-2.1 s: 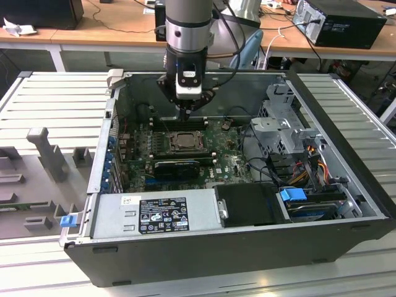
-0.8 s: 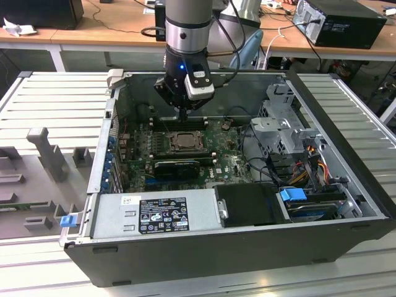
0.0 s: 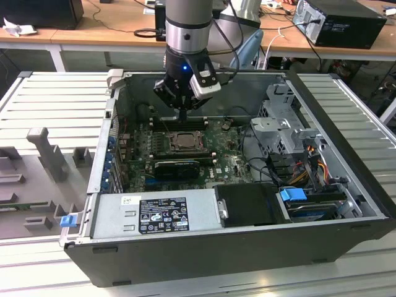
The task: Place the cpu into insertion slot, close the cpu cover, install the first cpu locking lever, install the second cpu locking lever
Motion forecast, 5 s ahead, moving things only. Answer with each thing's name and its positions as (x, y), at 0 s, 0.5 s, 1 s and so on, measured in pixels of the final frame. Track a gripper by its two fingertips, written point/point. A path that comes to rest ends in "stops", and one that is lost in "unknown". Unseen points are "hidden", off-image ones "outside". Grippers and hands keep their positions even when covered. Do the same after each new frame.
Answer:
gripper: (183, 122)/(183, 122) (183, 122)/(182, 122) (180, 122)/(180, 122) (168, 123)/(168, 123) (157, 123)/(157, 124) (153, 122)/(152, 122) (153, 121)/(153, 121) (153, 121)/(153, 121) (155, 121)/(154, 121) (157, 121)/(156, 121) (158, 121)/(158, 121)

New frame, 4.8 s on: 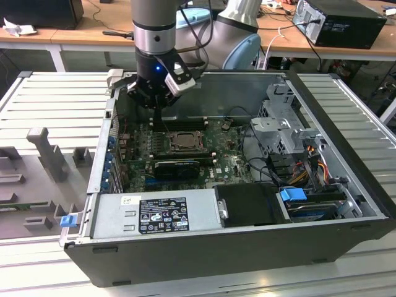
gripper: (158, 121)/(158, 121) (159, 121)/(159, 121) (160, 121)/(160, 121) (161, 121)/(161, 121) (162, 121)/(162, 121) (163, 121)/(162, 121) (164, 120)/(163, 121) stops

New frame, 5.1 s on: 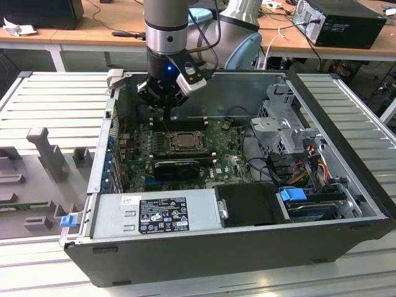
thin metal cpu locking lever: (164, 124) (164, 124) (164, 124) (164, 124) (164, 124) (164, 124) (164, 124) (164, 124) (176, 126) (183, 127) (183, 127)
gripper: (167, 120)/(167, 120) (168, 120)/(168, 120) (169, 120)/(169, 120) (170, 120)/(170, 120) (164, 121)/(164, 121) (158, 121)/(157, 121) (154, 121)/(154, 121) (156, 119)/(156, 119) (170, 119)/(169, 120) (178, 120)/(177, 120) (181, 120)/(181, 120)

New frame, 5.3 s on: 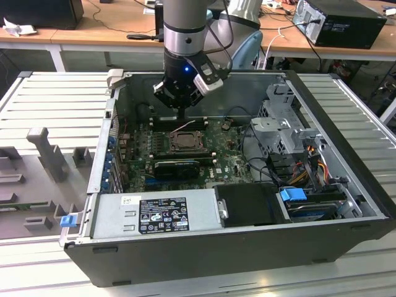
gripper: (181, 120)/(181, 120) (181, 119)/(181, 119) (181, 117)/(181, 117) (185, 119)/(184, 119) (187, 122)/(187, 122) (190, 124)/(190, 124) (190, 127)/(190, 127) (191, 129)/(191, 129) stops

